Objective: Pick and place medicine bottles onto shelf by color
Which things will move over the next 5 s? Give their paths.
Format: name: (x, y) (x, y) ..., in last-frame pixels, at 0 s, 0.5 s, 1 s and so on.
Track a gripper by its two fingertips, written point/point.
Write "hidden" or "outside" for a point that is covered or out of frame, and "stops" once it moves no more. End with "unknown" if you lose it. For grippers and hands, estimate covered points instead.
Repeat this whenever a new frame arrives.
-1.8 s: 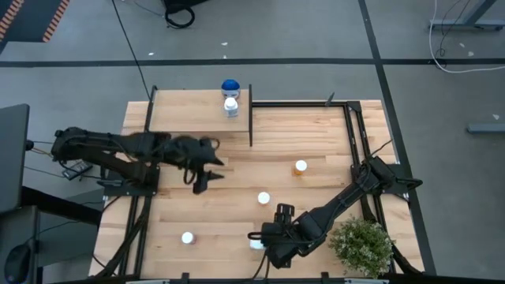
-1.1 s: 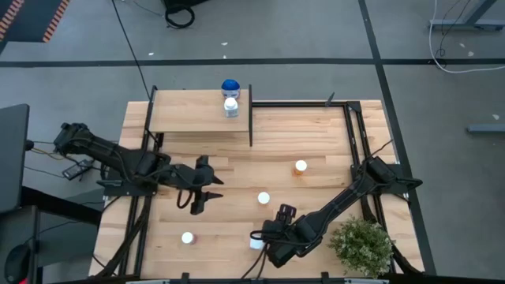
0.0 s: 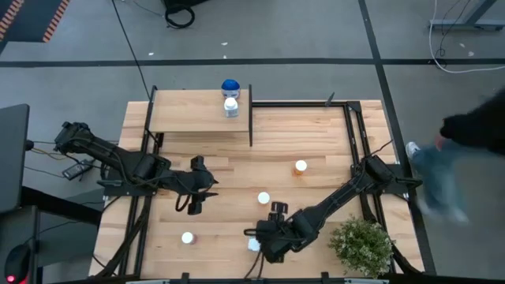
robot's left gripper: (218, 183)/(218, 193) (212, 181)/(212, 191) (207, 182)/(208, 191) (208, 182)/(208, 191) (208, 182)/(209, 192) (209, 182)/(209, 192) (213, 172)/(215, 184) (221, 161)/(222, 178) (230, 172)/(229, 188) stops
robot's right gripper: (265, 236)/(266, 223) (242, 202)/(243, 189) (229, 184)/(230, 173) (227, 178)/(228, 167) (229, 184)/(230, 173) (230, 186)/(230, 173) (242, 199)/(243, 184) (253, 230)/(254, 212) (256, 237)/(258, 218) stops

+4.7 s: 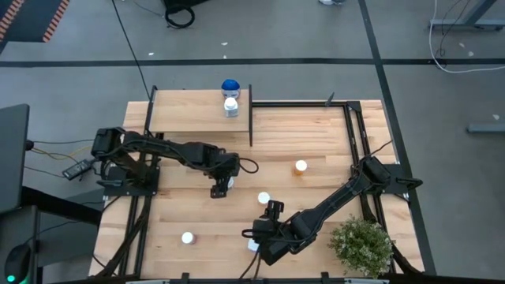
white bottle with dark label: (226, 182) (226, 182) hidden (219, 137) (216, 126) (209, 107) (203, 88) stops
robot's left gripper: (227, 171)/(227, 187) (228, 173)/(228, 187) (221, 173)/(221, 183) (220, 146)/(221, 157) (205, 111)/(207, 122) (203, 85)/(206, 96) (201, 81)/(204, 90) stops

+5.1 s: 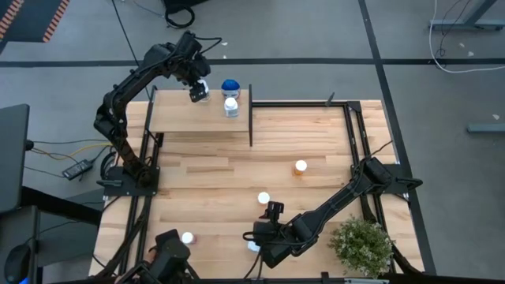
robot's left gripper: (200, 80)/(204, 91) (200, 79)/(205, 91) (199, 82)/(206, 94) (212, 118)/(215, 130) (198, 177)/(199, 188) (186, 216)/(186, 227) (187, 235)/(186, 246) (187, 229)/(186, 246) (188, 228)/(187, 246) (189, 231)/(188, 244) (196, 223)/(196, 234)
robot's right gripper: (258, 236)/(260, 218) (256, 234)/(259, 215) (255, 230)/(258, 211) (254, 228)/(257, 210) (255, 230)/(258, 212) (251, 218)/(254, 201) (252, 229)/(257, 211) (255, 236)/(260, 217) stops

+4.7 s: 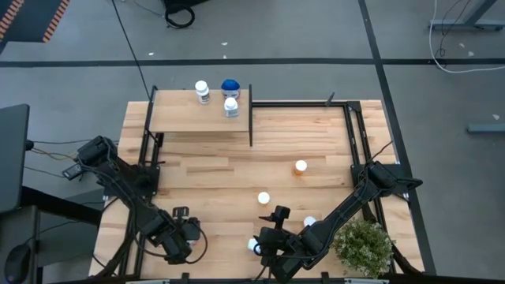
pink bottle with white cap: (190, 238) hidden (207, 142) (206, 127) (205, 114) stops
robot's left gripper: (190, 234)/(189, 244) (202, 207)/(202, 218) (209, 150)/(210, 159) (205, 120)/(206, 129) (202, 109)/(204, 117) (206, 107)/(208, 116) (204, 105)/(207, 115) (202, 102)/(206, 115) (200, 104)/(205, 117) (234, 144)/(235, 157) (245, 202)/(242, 214)
robot's right gripper: (255, 235)/(260, 217) (255, 236)/(260, 217) (257, 240)/(262, 222) (256, 243)/(261, 224) (255, 242)/(260, 223) (255, 241)/(260, 222) (255, 241)/(260, 222) (255, 242)/(260, 223) (256, 244)/(261, 225) (262, 257)/(266, 237) (272, 272)/(275, 251)

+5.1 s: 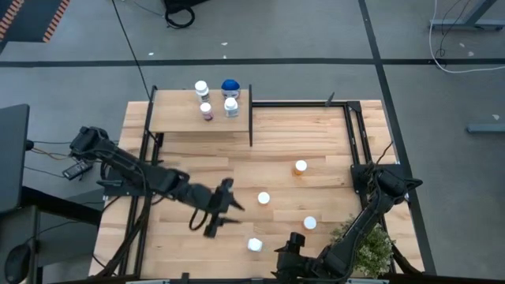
square white bottle: (255, 245) (255, 245) (255, 245) (255, 245) (255, 245) (254, 244) (236, 222) (211, 177) (190, 132) (179, 109) (176, 104)
robot's left gripper: (245, 211)/(241, 223) (252, 236)/(246, 250) (260, 238)/(254, 255) (259, 238)/(254, 255) (260, 238)/(255, 253) (258, 240)/(255, 250) (238, 217)/(237, 227) (215, 168)/(217, 178) (186, 121)/(193, 129) (176, 100)/(184, 105) (175, 93)/(184, 98)
robot's right gripper: (272, 272)/(275, 252) (267, 263)/(271, 243) (267, 264)/(271, 244) (267, 264)/(271, 244) (267, 264)/(271, 244) (267, 264)/(271, 244) (268, 263)/(271, 243) (268, 263)/(272, 243) (268, 263)/(272, 243) (263, 257)/(268, 237) (248, 230)/(255, 212)

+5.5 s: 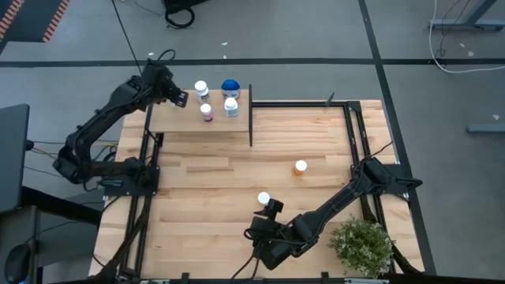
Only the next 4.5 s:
robot's left gripper: (170, 88)/(179, 91) (174, 87)/(183, 90) (171, 94)/(181, 97) (171, 92)/(182, 96) (164, 86)/(178, 91) (174, 97)/(186, 107) (205, 139)/(209, 155) (216, 168)/(218, 187) (217, 168)/(219, 187) (214, 173)/(216, 193)
robot's right gripper: (248, 230)/(254, 213) (249, 231)/(255, 213) (249, 233)/(255, 215) (250, 233)/(256, 215) (250, 233)/(256, 215) (248, 229)/(254, 211) (264, 192)/(271, 175) (268, 183)/(272, 166) (256, 210)/(253, 188) (274, 188)/(274, 171)

